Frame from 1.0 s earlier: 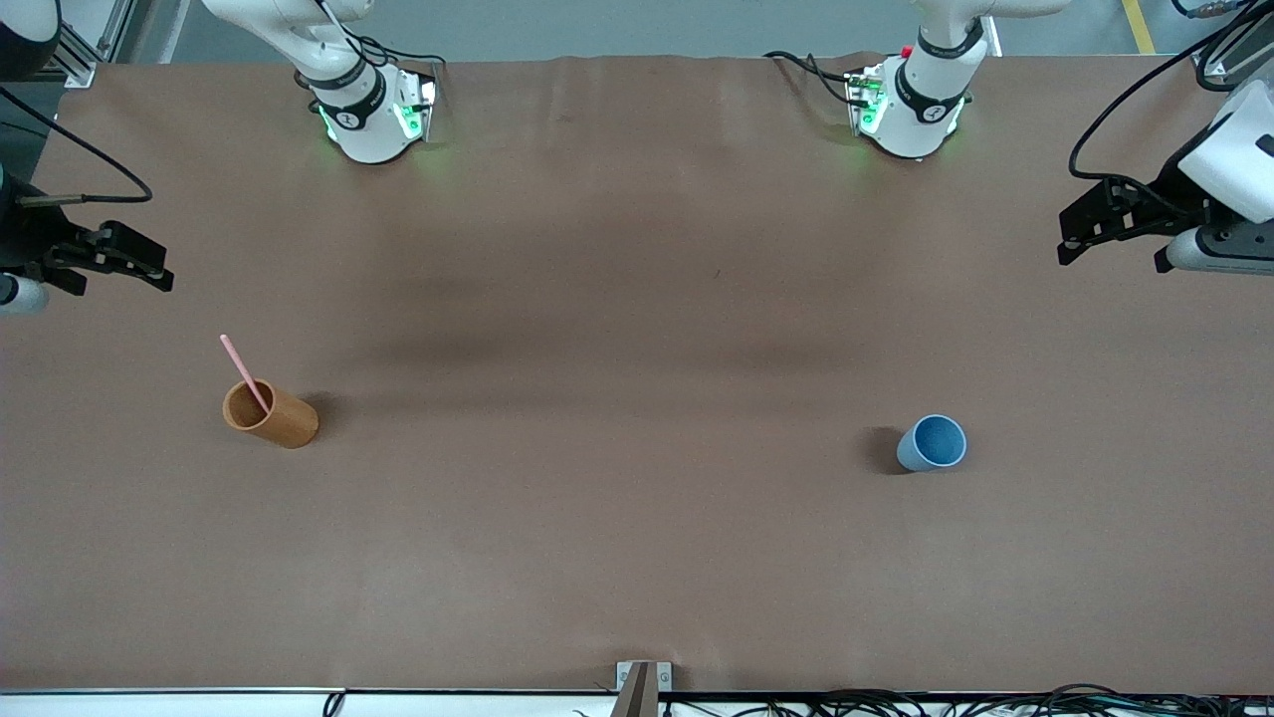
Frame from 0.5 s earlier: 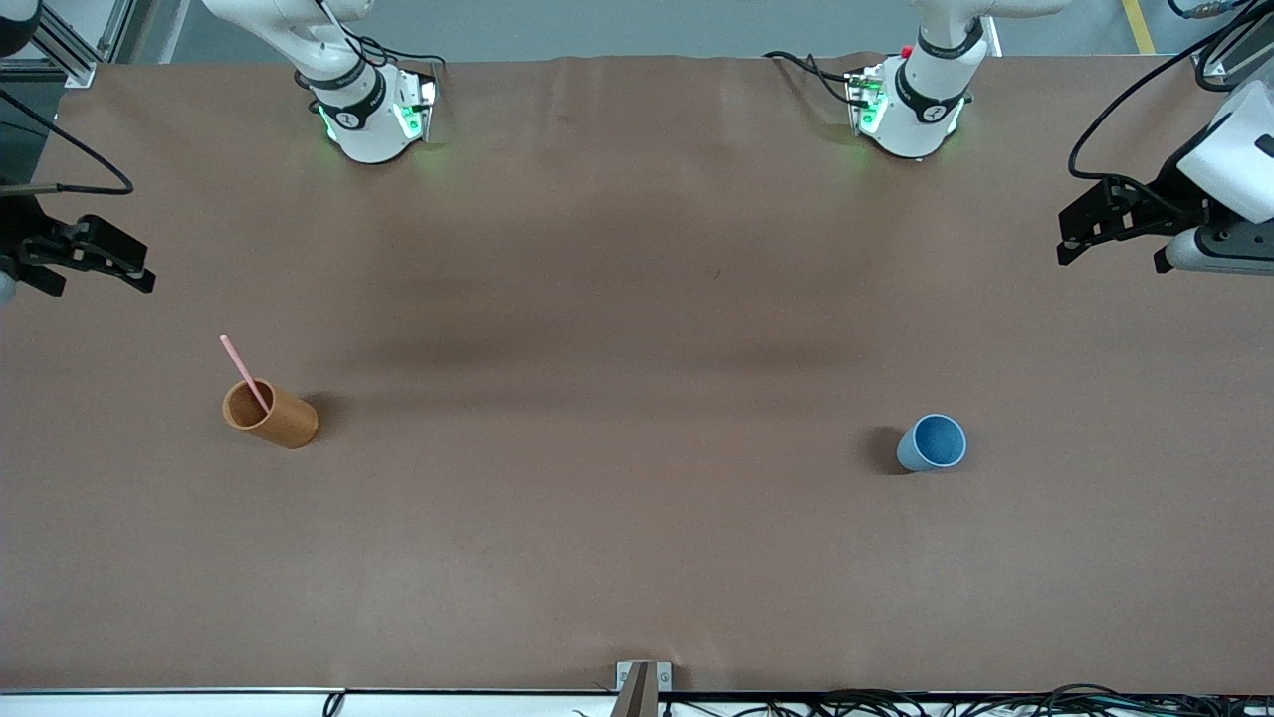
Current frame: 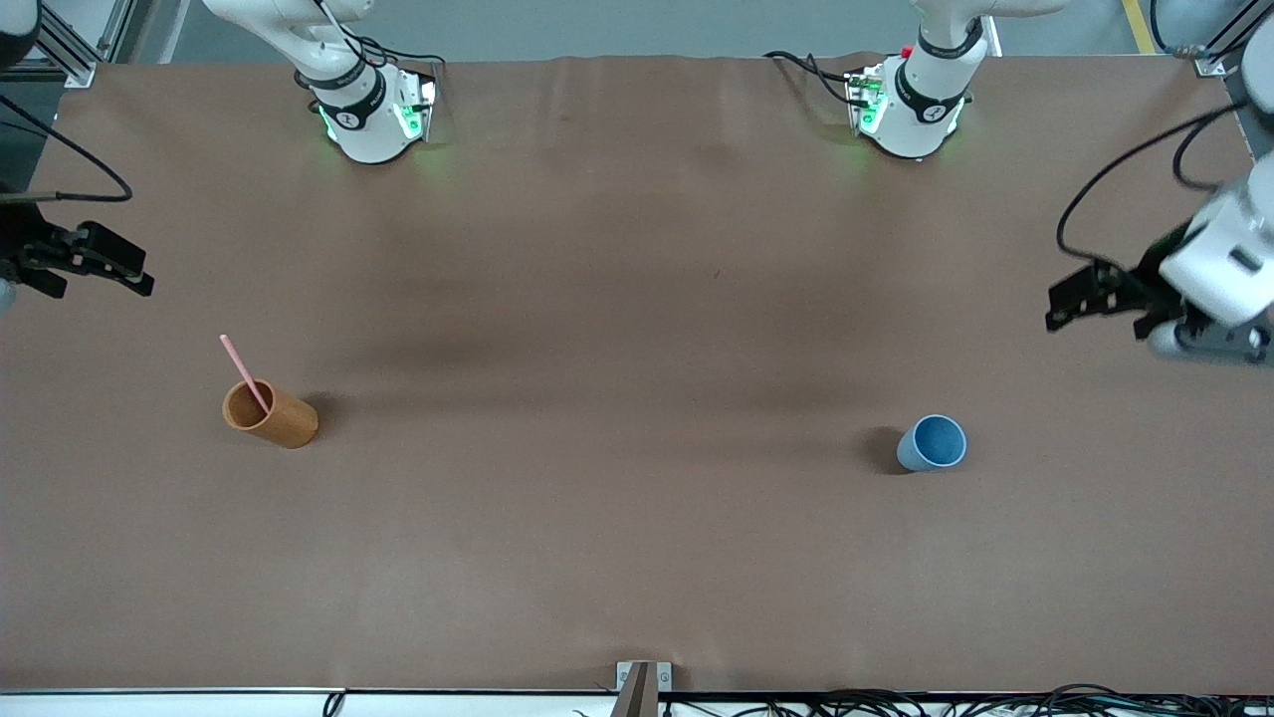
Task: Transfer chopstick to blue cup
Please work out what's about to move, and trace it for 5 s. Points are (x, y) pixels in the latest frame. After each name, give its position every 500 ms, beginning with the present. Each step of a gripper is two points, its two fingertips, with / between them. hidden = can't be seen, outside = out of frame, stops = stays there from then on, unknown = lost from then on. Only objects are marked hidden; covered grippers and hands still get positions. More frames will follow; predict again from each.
pink chopstick: (255, 386) (255, 386) (255, 386) (255, 386) (255, 386) (255, 386) (255, 386) (242, 385) (199, 363) (254, 344) (352, 328)
blue cup: (932, 442) (932, 442) (932, 442) (932, 442) (847, 424) (751, 404) (680, 376) (665, 382) stops
robot's left gripper: (1051, 323)/(1132, 331) (966, 439)/(1029, 445) (936, 442)/(992, 446) (934, 453)/(963, 455) (930, 460)/(933, 460) (784, 418)/(787, 417) (695, 371)/(698, 370) (682, 379)/(685, 378) (680, 378)/(683, 378) (674, 389)/(712, 380) (796, 385)/(864, 377)
robot's right gripper: (66, 290)/(147, 288) (112, 325)/(174, 323) (186, 330)/(227, 328) (215, 329)/(239, 328) (213, 337)/(232, 337) (221, 338)/(237, 339) (225, 342)/(230, 342) (207, 334)/(212, 334) (144, 309)/(150, 309) (144, 287)/(150, 288) (312, 269)/(319, 271)

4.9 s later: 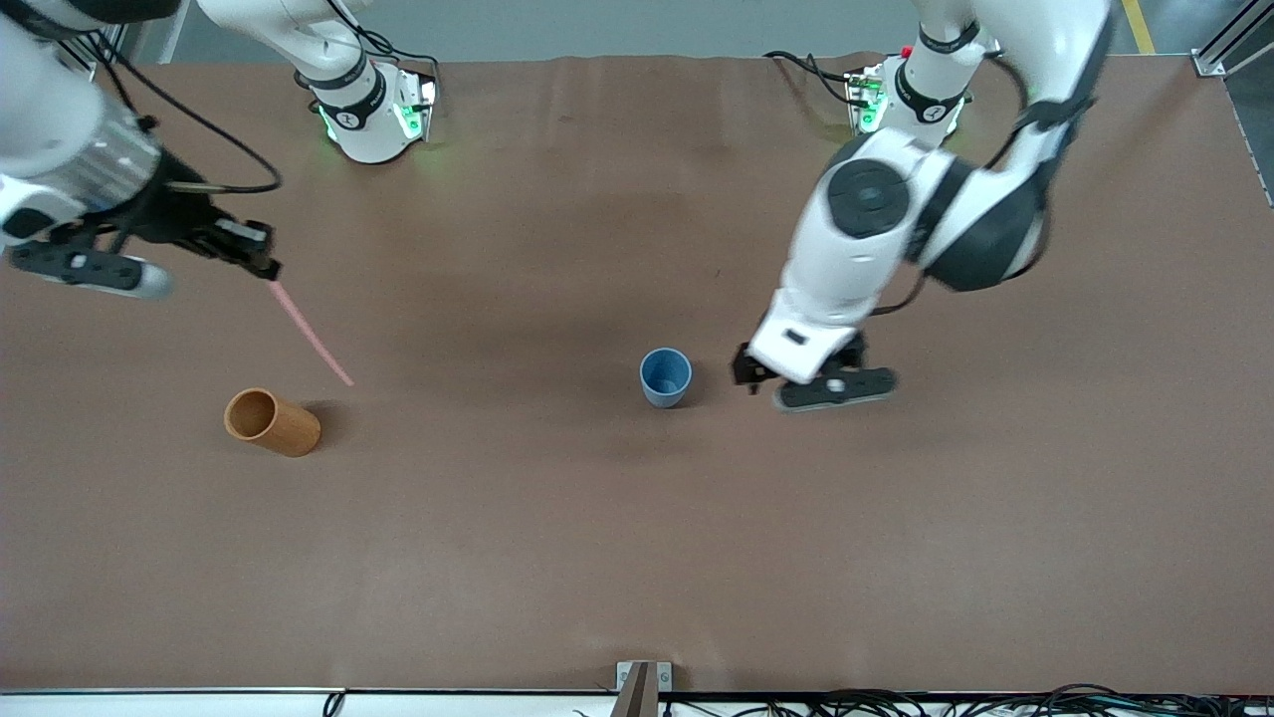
pink chopstick: (310, 331) (490, 322) (622, 319) (671, 323) (665, 339) (672, 350) stops
robot's left gripper: (754, 387)/(819, 378) (966, 359)/(1043, 363) (1058, 247)/(1147, 261) (1053, 248)/(1141, 262) (1054, 250)/(1141, 262) (1051, 253)/(1137, 260) (1037, 254)/(1122, 263) stops
robot's right gripper: (270, 271)/(277, 272) (483, 261)/(489, 263) (622, 264)/(628, 266) (673, 270)/(678, 272) (668, 290)/(674, 292) (672, 309)/(691, 316) (616, 313)/(668, 333) (364, 324)/(434, 342) (146, 321)/(218, 331) (59, 310)/(134, 317) (18, 269)/(104, 269)

